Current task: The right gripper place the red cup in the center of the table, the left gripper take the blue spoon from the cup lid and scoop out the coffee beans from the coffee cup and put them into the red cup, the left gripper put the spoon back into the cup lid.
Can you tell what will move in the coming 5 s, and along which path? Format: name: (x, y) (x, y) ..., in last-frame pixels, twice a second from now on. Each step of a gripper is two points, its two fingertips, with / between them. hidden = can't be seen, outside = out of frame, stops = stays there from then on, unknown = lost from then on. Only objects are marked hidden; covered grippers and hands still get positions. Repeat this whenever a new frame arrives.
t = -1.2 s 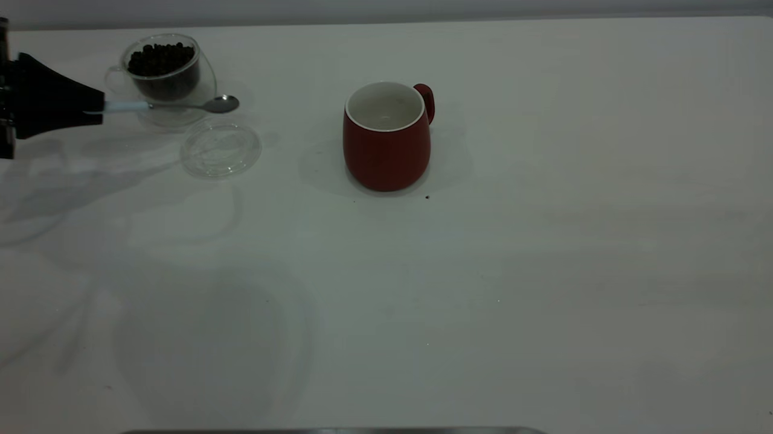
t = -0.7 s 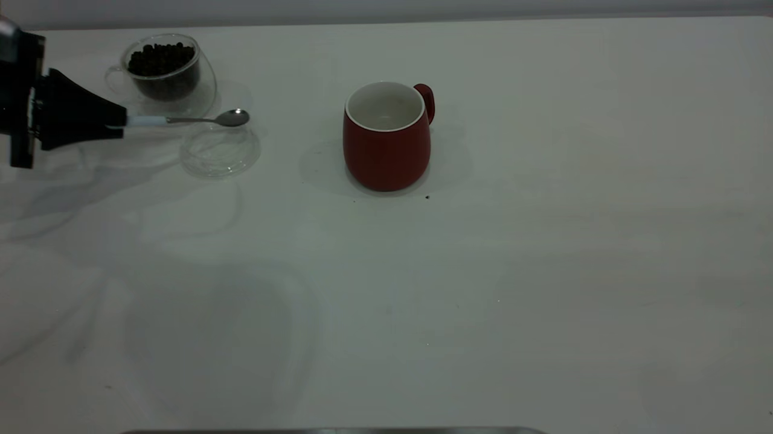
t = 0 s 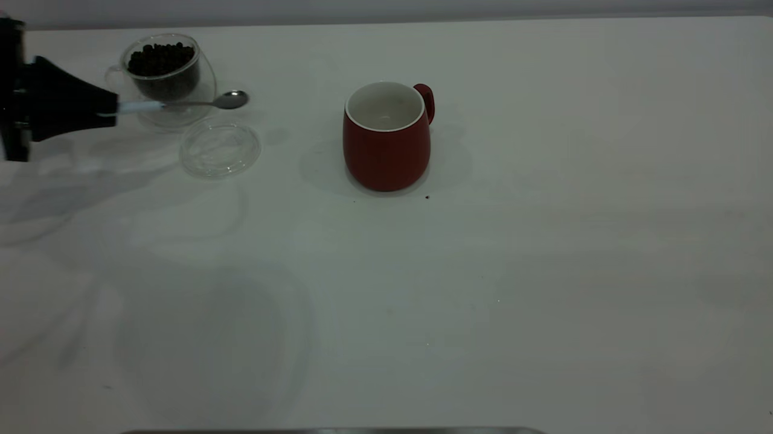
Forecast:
metal spoon with light blue handle: (176, 105) (149, 141) (176, 151) (180, 146) stops
robot's left gripper: (128, 123)/(129, 115) (94, 152)/(95, 143) (132, 170)/(134, 162) (136, 160)/(138, 152) (137, 161)/(139, 151) (143, 165)/(148, 145) (144, 161)/(149, 137) (141, 179)/(150, 146) (89, 165)/(95, 129) outside outside

